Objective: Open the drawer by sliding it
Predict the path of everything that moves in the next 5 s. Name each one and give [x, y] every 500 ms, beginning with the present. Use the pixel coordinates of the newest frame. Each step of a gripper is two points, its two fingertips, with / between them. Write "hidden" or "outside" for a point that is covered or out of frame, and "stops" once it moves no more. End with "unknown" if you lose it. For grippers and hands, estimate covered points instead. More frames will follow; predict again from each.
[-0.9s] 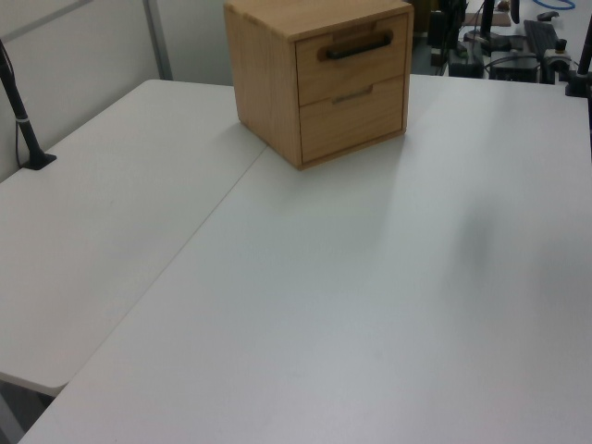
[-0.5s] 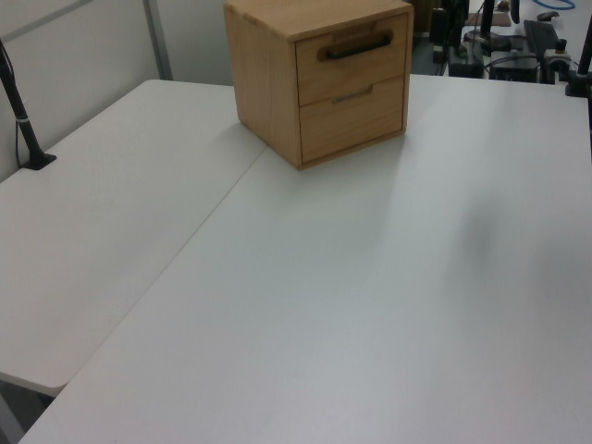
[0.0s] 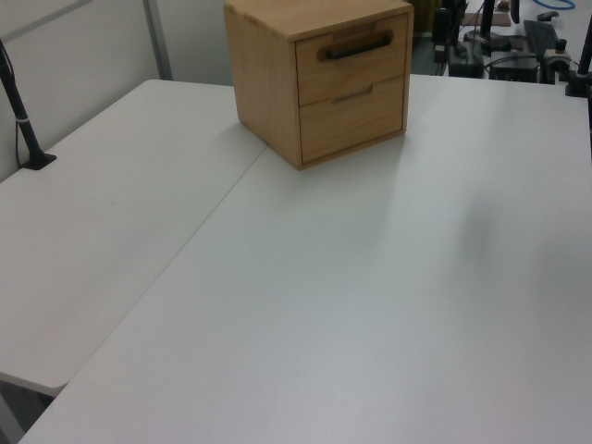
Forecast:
wooden drawer with black handle: [326, 48] [326, 48] [326, 48] [326, 48] [326, 48] [326, 48] [326, 48] [330, 51] [354, 63] [372, 72] [372, 72]
black robot gripper: [439, 61]/[440, 43] [421, 57]/[417, 41] [397, 58]/[387, 39] [384, 49]/[374, 17] [373, 62]/[362, 35] [367, 57]/[362, 45] [366, 54]/[363, 45] [371, 55]/[368, 47] [399, 69]/[395, 61] [419, 80]/[413, 71] [435, 97]/[422, 77]

